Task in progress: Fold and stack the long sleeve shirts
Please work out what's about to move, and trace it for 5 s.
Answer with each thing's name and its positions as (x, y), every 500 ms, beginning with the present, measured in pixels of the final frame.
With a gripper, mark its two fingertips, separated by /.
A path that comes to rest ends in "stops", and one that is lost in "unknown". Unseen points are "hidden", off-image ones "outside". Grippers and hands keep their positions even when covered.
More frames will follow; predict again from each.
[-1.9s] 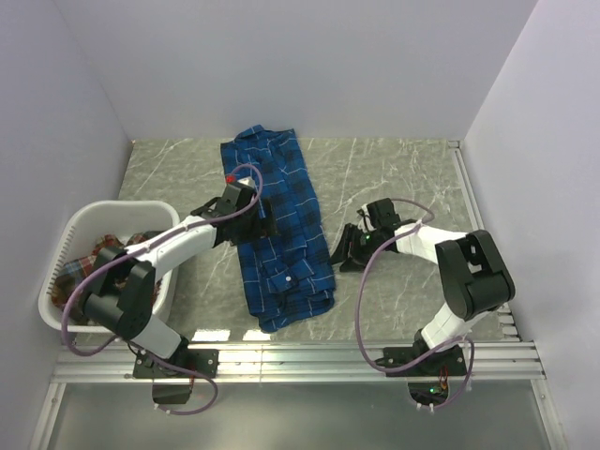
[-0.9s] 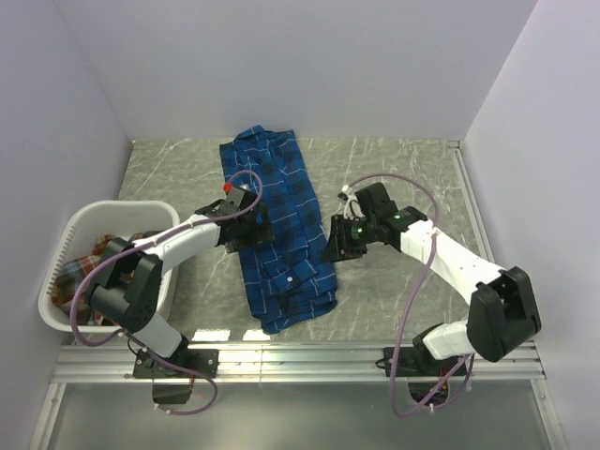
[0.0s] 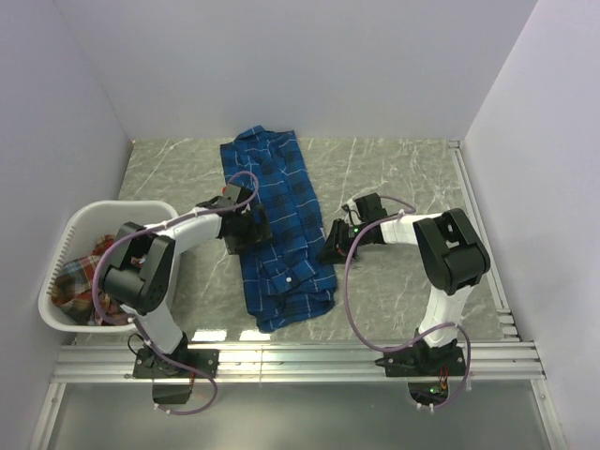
blue plaid long sleeve shirt: (278, 228) (278, 228) (278, 228) (278, 228) (278, 222) (278, 215) (274, 202) (270, 194) (268, 191) (265, 190) (262, 190)
robot's left gripper: (248, 252)/(273, 242) (237, 249)/(264, 237) (235, 301)/(261, 290) (248, 309)/(265, 301) (256, 307)/(256, 307) (258, 280)/(258, 280) (246, 232)/(246, 232) (240, 209)/(240, 209) (235, 208)/(235, 208) (229, 204)/(234, 199) (214, 194)/(234, 178)
robot's right gripper: (317, 257)/(322, 261) (328, 240)/(341, 245) (330, 276)/(345, 282) (318, 286)/(330, 292) (329, 292)/(329, 292) (326, 272)/(326, 272) (313, 234)/(313, 234) (305, 205)/(305, 205) (296, 190)/(300, 193) (303, 169)/(313, 174) (326, 165)/(338, 168)

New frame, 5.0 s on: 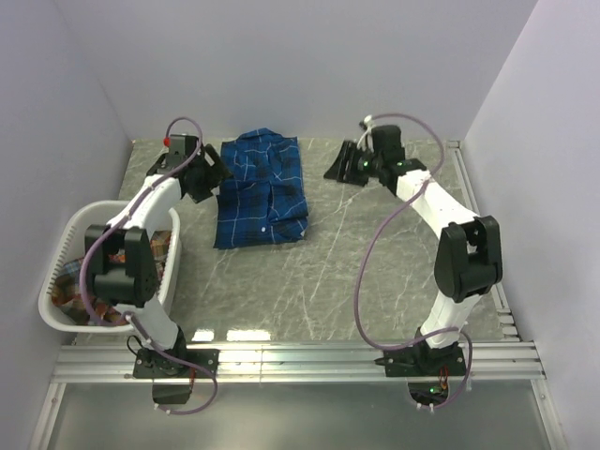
robot's left gripper: (213, 193)/(234, 177) (231, 213)/(255, 202) (235, 220)/(260, 211) (254, 200)/(278, 196) (278, 197)/(288, 197) (277, 194)/(277, 194) (266, 185)/(266, 185) (256, 187)/(279, 183) (255, 216)/(280, 214) (264, 235)/(287, 235) (265, 238)/(283, 239)
robot's right gripper: (324, 177)/(335, 180) (303, 223)/(312, 224) (284, 185)/(292, 186) (305, 188)/(315, 190) (305, 208)/(313, 212) (291, 221)/(297, 225) (297, 216)/(297, 216) (302, 228)/(310, 231) (305, 228)/(313, 230) (304, 230)/(310, 231) (309, 232)/(309, 232)

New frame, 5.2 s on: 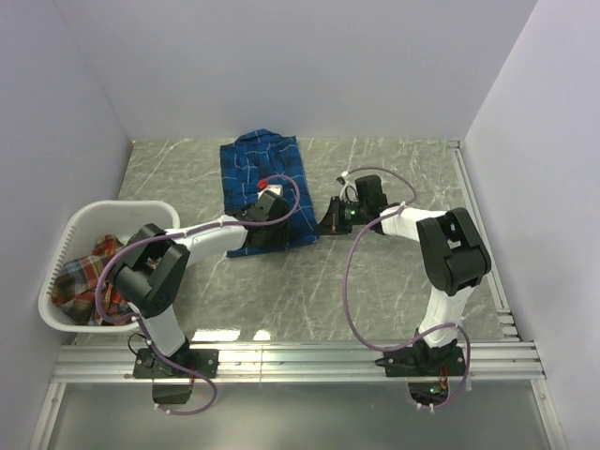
blue plaid long sleeve shirt: (265, 193) (268, 194) (271, 194) (272, 194) (270, 199) (265, 211) (262, 217) stops
robot's left gripper: (264, 239)/(283, 240) (264, 238)/(284, 239) (251, 235)/(273, 235) (223, 225)/(247, 215) (241, 236)/(241, 236) (229, 261)/(231, 259) (232, 227)/(253, 219) (262, 213)/(280, 214) (272, 210)/(290, 213) (258, 202)/(274, 200) (254, 211)/(267, 211)
robot's right gripper: (315, 232)/(315, 232) (321, 232)/(321, 232) (326, 221)/(330, 222) (321, 192)/(327, 194) (307, 215)/(312, 217) (320, 240)/(326, 243) (303, 210)/(312, 211) (311, 227)/(321, 227) stops

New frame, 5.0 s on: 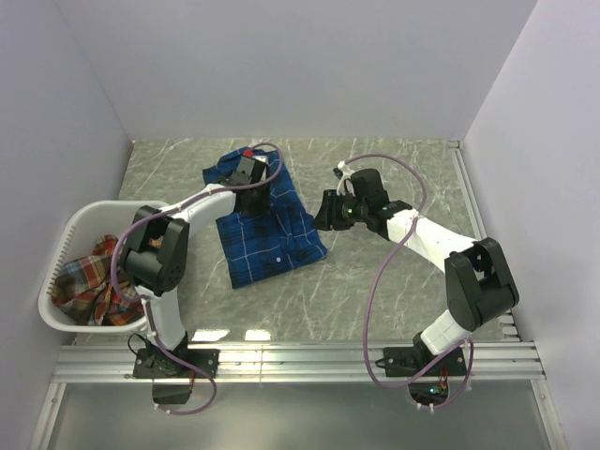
robot's left gripper: (254, 212)/(267, 212) (260, 216)/(273, 219) (262, 219)/(271, 221) (265, 221)/(265, 221) (254, 215)/(254, 215) (242, 252)/(242, 252) stops
robot's right gripper: (311, 225)/(320, 225) (311, 226)/(319, 225) (311, 227)/(319, 226) (310, 227)/(318, 226) (294, 219)/(302, 216) (271, 226)/(278, 222) (273, 230)/(282, 227) (278, 233)/(279, 233) (278, 231)/(278, 231) (260, 232)/(264, 230) (276, 216)/(284, 213)

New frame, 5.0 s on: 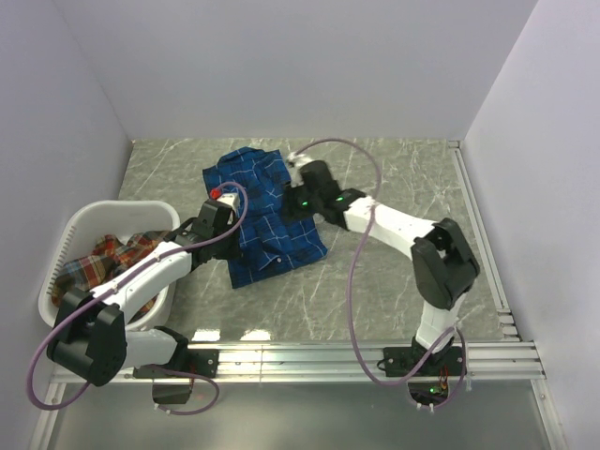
robot's left gripper: (240, 251)/(240, 251) (241, 240)/(241, 240) (244, 224)/(244, 224) (247, 213)/(247, 213) (253, 205)/(260, 205) (256, 220)/(280, 219) (263, 254)/(285, 256) (262, 253)/(286, 255) (252, 217)/(272, 214) (230, 229)/(240, 223) (229, 227)/(248, 216)
robot's right gripper: (281, 213)/(289, 211) (291, 222)/(296, 220) (268, 252)/(273, 251) (286, 213)/(294, 211) (310, 219)/(320, 221) (304, 221)/(312, 223) (305, 212)/(305, 212) (303, 206)/(309, 206) (302, 184)/(309, 185) (284, 213)/(289, 217) (286, 197)/(291, 201)

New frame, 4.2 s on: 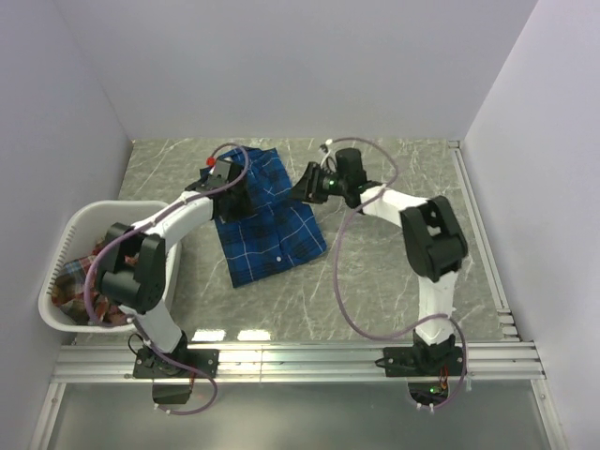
blue plaid long sleeve shirt: (262, 216) (262, 215) (261, 214) (261, 214) (261, 215) (262, 216) (263, 217) (263, 217) (263, 217) (281, 221) (292, 228)
robot's left gripper: (238, 218)/(251, 213) (229, 229)/(242, 220) (237, 245)/(254, 236) (238, 266)/(255, 258) (234, 264)/(253, 256) (234, 274)/(250, 267) (243, 221)/(259, 213) (229, 225)/(250, 217) (223, 225)/(246, 217) (252, 240)/(274, 234) (264, 231)/(290, 225)
robot's right gripper: (287, 196)/(293, 198) (285, 210)/(290, 214) (276, 212)/(281, 214) (275, 269)/(280, 272) (290, 242)/(295, 243) (308, 255)/(313, 258) (296, 202)/(301, 204) (298, 211)/(304, 214) (274, 240)/(285, 238) (318, 248)/(330, 247) (338, 213)/(351, 214)

